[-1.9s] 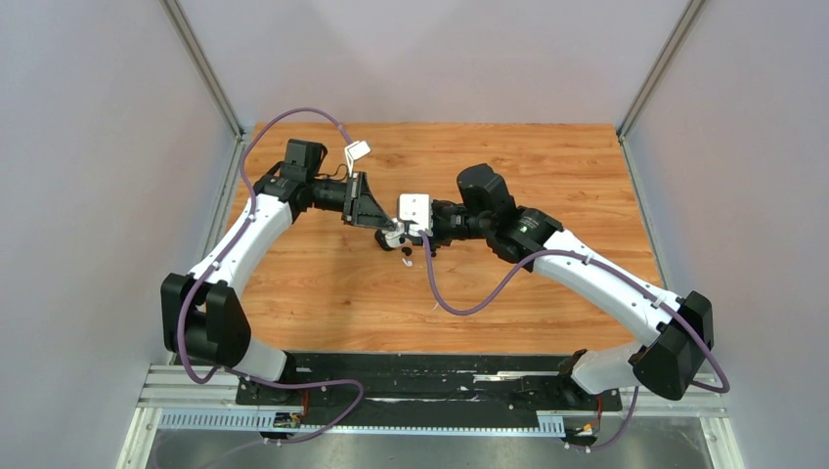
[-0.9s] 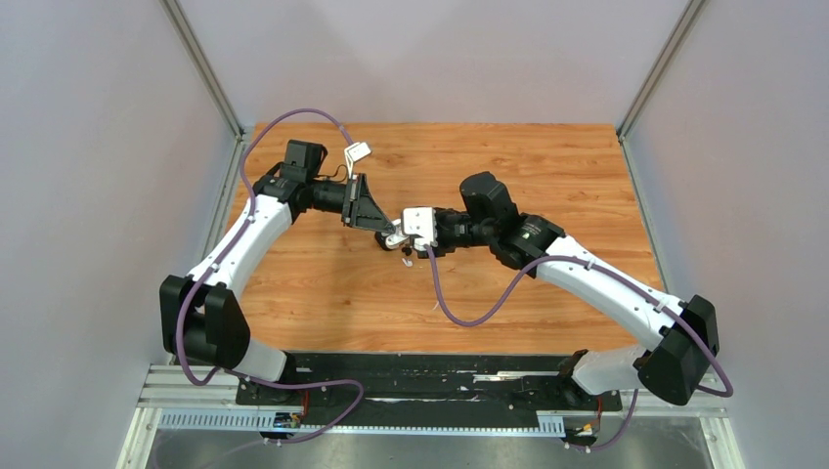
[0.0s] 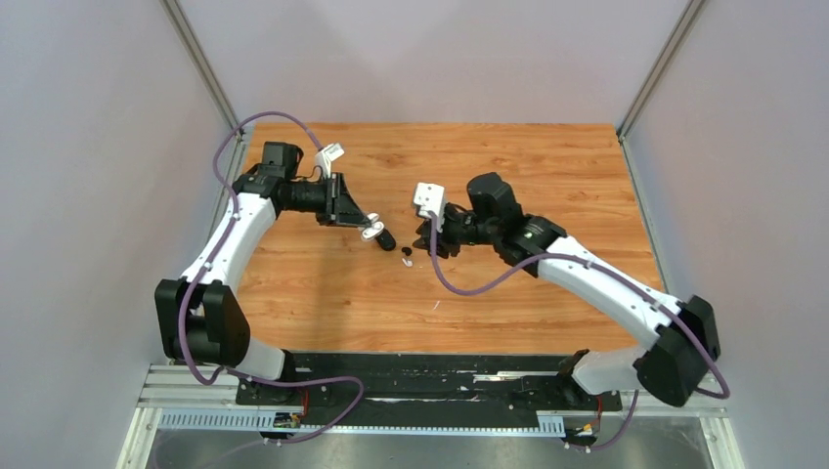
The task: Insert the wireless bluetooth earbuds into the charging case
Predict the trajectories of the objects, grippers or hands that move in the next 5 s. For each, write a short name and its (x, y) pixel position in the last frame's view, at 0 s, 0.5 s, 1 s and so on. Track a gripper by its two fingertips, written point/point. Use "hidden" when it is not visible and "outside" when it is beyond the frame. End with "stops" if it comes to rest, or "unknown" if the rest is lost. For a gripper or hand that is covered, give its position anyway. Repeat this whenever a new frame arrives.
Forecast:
white charging case: (372, 227) (359, 223) (355, 227) (352, 233) (350, 230) stops
white earbud: (407, 262) (407, 262) hidden hidden hidden hidden hidden hidden hidden (477, 259) (477, 261)
robot's left gripper: (368, 223)/(370, 223) (354, 218)/(357, 218) (350, 222)/(353, 222) (347, 229)/(350, 229) (342, 226)/(345, 225) (342, 224)/(344, 224) (342, 225)/(345, 225) (342, 225)/(345, 225) (345, 225)/(347, 224) (344, 216)/(346, 215) (341, 222)/(344, 221)
robot's right gripper: (414, 244)/(417, 233) (410, 272)/(418, 262) (416, 278)/(410, 262) (409, 272)/(403, 261) (415, 269)/(410, 260) (416, 266)/(411, 257) (415, 270)/(411, 263) (410, 276)/(408, 271) (428, 276)/(430, 273) (481, 249)/(485, 251) (470, 259)/(481, 268)

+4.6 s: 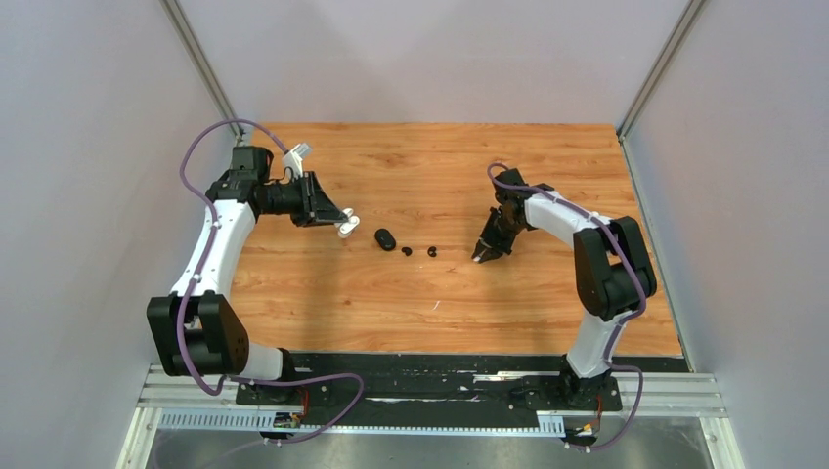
white charging case: (347, 223) (345, 226) (344, 222) (341, 218) (341, 218) (342, 218) (354, 216) (379, 213) (392, 209) stops
white earbud: (477, 259) (478, 262) (478, 263) (478, 263) hidden hidden hidden hidden (395, 215) (390, 217) (385, 215)
robot's left gripper: (343, 219)/(346, 217) (341, 222)/(344, 221) (339, 215)/(342, 215) (337, 214)/(339, 214) (337, 214)/(339, 213) (337, 215)/(340, 214) (337, 214)/(340, 213) (375, 213)/(376, 213) (391, 205)/(391, 204) stops
robot's right gripper: (475, 256)/(478, 259) (469, 248)/(483, 259) (469, 227)/(475, 214) (474, 263)/(467, 249) (477, 268)/(470, 258) (476, 269)/(471, 261) (474, 265)/(472, 262) (419, 183)/(419, 179) (394, 221)/(393, 216) (384, 217)/(384, 212) (383, 217)/(382, 213)

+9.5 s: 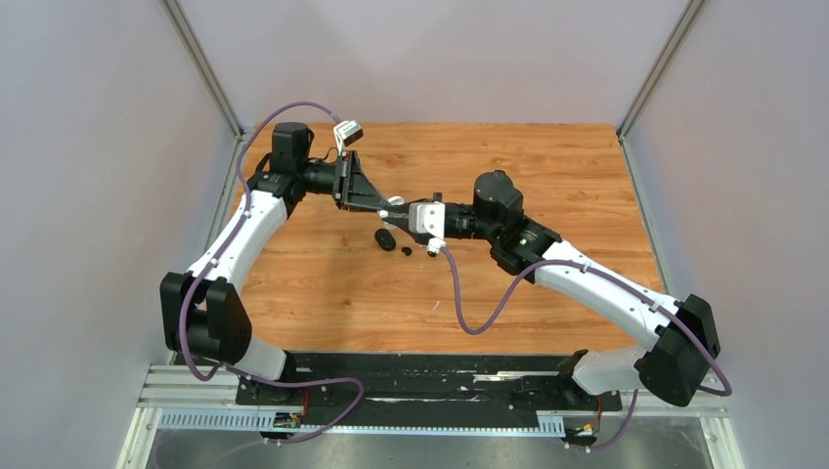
white charging case: (389, 207) (389, 207) (389, 207) (388, 207) (387, 206) (388, 207) (388, 208) (336, 190) (295, 161) (294, 161) (301, 180)
white earbud: (383, 214) (383, 213) (383, 212) (382, 212) (381, 211) (356, 230) (297, 271) (258, 267) stops
robot's left gripper: (391, 208)/(391, 207) (391, 208)/(391, 207) (391, 208)/(391, 207) (391, 207)/(391, 205) (391, 206)/(391, 204) (392, 207)/(391, 205) (384, 206)/(385, 204) (333, 186)/(336, 186) (294, 159)/(299, 160) (289, 157)/(294, 160) (299, 178)/(304, 180)
robot's right gripper: (384, 217)/(384, 211) (386, 217)/(386, 212) (383, 216)/(383, 211) (380, 216)/(380, 210) (381, 215)/(381, 208) (381, 219)/(382, 208) (388, 220)/(389, 209) (405, 210)/(413, 192) (377, 228)/(384, 215) (287, 253)/(293, 235) (264, 278)/(262, 256)

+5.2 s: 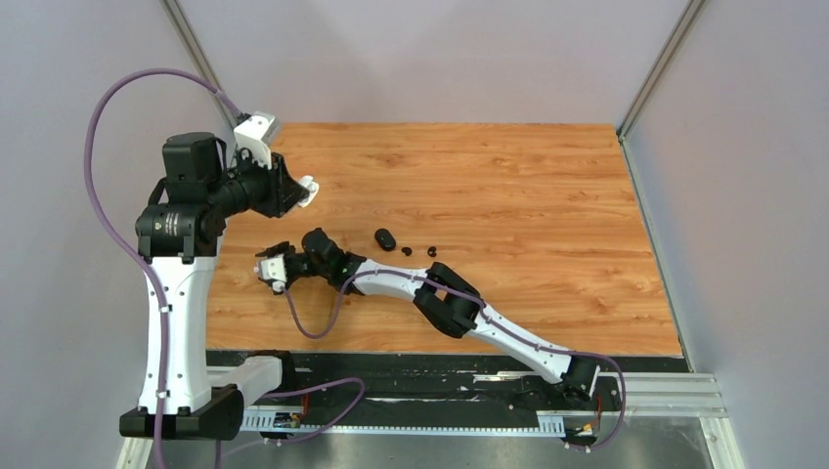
white charging case: (306, 190) (268, 234) (237, 259) (230, 261) (241, 263) (257, 269) (278, 261) (266, 260) (264, 271) (283, 281) (279, 258)
white earbud: (258, 267) (258, 267) (258, 267) (258, 267) (258, 267) (266, 273) (278, 281) (280, 282) (284, 282) (294, 282) (313, 288)
robot's left gripper: (301, 187)/(306, 189) (257, 208)/(263, 209) (228, 244)/(233, 244) (230, 256)/(235, 256) (241, 253)/(246, 253) (254, 262)/(259, 262) (294, 266)/(298, 267) (256, 248)/(261, 248) (259, 274)/(264, 273) (284, 274)/(289, 273) (327, 275)/(331, 275)
robot's right gripper: (261, 277)/(258, 255) (319, 278)/(314, 250) (374, 219)/(381, 187) (412, 230)/(424, 196) (415, 234)/(429, 201) (423, 242)/(436, 209) (429, 248)/(443, 214) (430, 245)/(444, 212) (425, 243)/(439, 209) (424, 242)/(438, 209) (429, 237)/(444, 205)

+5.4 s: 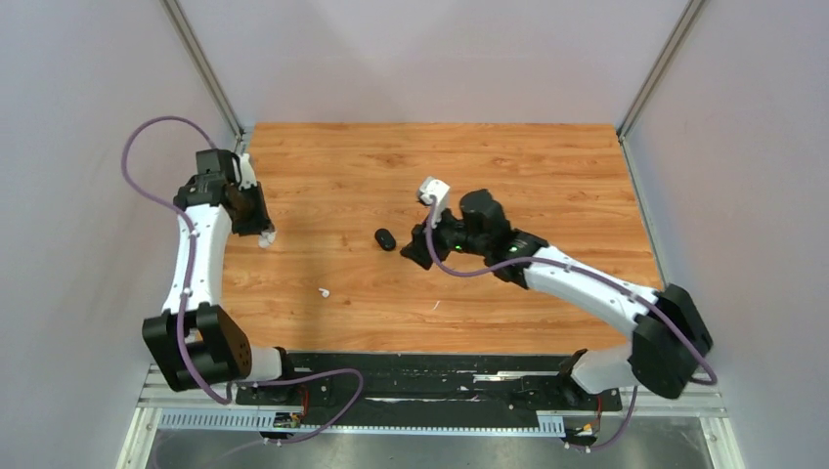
white charging case: (267, 237) (262, 227) (258, 221) (256, 219) (260, 221) (265, 225) (268, 228) stops
robot's left gripper: (269, 230)/(274, 228) (249, 214)/(254, 212) (250, 213)/(255, 211) (253, 216)/(258, 214) (257, 219)/(262, 216) (261, 220)/(265, 218) (264, 224)/(268, 221) stops
robot's right gripper: (400, 253)/(412, 236) (333, 276)/(348, 264) (324, 296)/(339, 284) (325, 292)/(337, 282) (318, 289)/(332, 279) (336, 287)/(349, 276) (346, 283)/(357, 273) (327, 290)/(338, 283) (327, 290)/(337, 284) stops

